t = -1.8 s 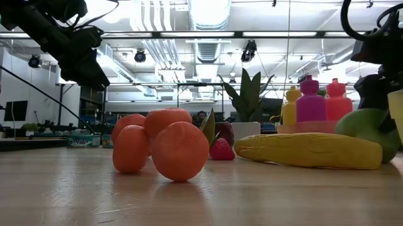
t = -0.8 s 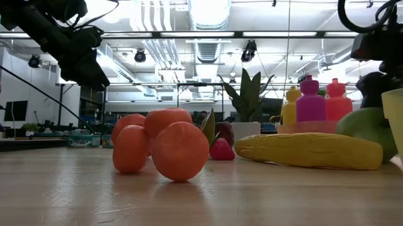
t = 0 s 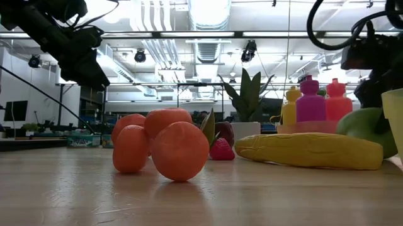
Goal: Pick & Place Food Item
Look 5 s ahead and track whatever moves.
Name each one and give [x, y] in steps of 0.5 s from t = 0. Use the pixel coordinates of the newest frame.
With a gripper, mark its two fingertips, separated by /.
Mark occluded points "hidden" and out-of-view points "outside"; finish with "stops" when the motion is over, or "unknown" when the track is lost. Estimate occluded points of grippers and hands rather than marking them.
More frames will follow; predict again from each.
green mango: [368, 135] [366, 134] [366, 134] [365, 98] [387, 57] hidden hidden hidden hidden hidden hidden
robot's right gripper: [378, 132]/[360, 135] [374, 130]/[358, 133] [375, 130]/[358, 132] [374, 102]/[361, 105] [388, 40]/[387, 56] outside outside outside outside outside [331, 26]/[328, 38]

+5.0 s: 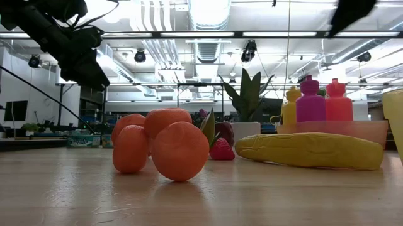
dark red apple: [221, 136] [221, 136] [221, 136] [221, 136] [221, 136] [221, 136] [221, 136] [221, 136] [229, 95] [295, 63] [362, 31]
robot's right gripper: [331, 26]/[328, 38] [256, 34]/[270, 55] [227, 71]/[252, 89] [193, 87]/[225, 100] [198, 110]/[233, 116] [204, 127]/[240, 130] [207, 135]/[234, 137] [209, 135]/[232, 137] [216, 92]/[236, 96] [263, 27]/[278, 35] [343, 2]/[354, 13]

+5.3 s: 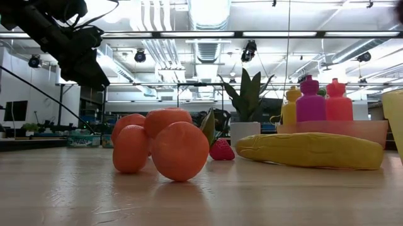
robot's right gripper: outside outside outside outside outside outside outside/[319, 14] [245, 26]/[249, 38] [220, 68]/[224, 80] [219, 113]/[221, 118] [218, 139]/[221, 140]

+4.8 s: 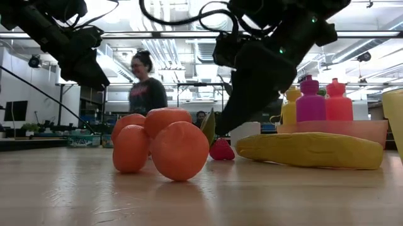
robot's right gripper: [216, 130]/[219, 132] [218, 141]/[221, 141] [215, 139]/[218, 141] [217, 142]/[218, 142] [216, 143]/[217, 144] [220, 148]/[220, 147] [221, 148]/[219, 147] [221, 147]/[219, 147] [220, 147]/[219, 147] [215, 143]/[215, 143] [219, 145]/[218, 146]

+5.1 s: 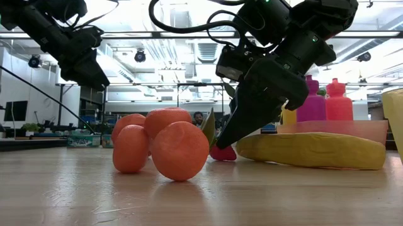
red strawberry: [222, 149] [222, 149] [209, 133] [217, 96] [292, 50] hidden hidden hidden hidden hidden hidden
robot's right gripper: [219, 145]/[218, 146] [219, 145]/[218, 146] [206, 128]/[206, 129] [215, 91]/[217, 97] [289, 44]/[290, 54] outside outside outside outside outside outside

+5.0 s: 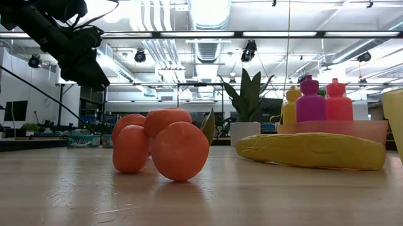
robot's right gripper: outside outside/[301, 7] outside [221, 34]/[230, 47] [190, 69]/[192, 77] [170, 105]/[167, 110] [177, 128]/[172, 130] [179, 133]/[175, 133] [174, 123]/[171, 125] [170, 113]/[172, 116] [170, 129]/[170, 129]

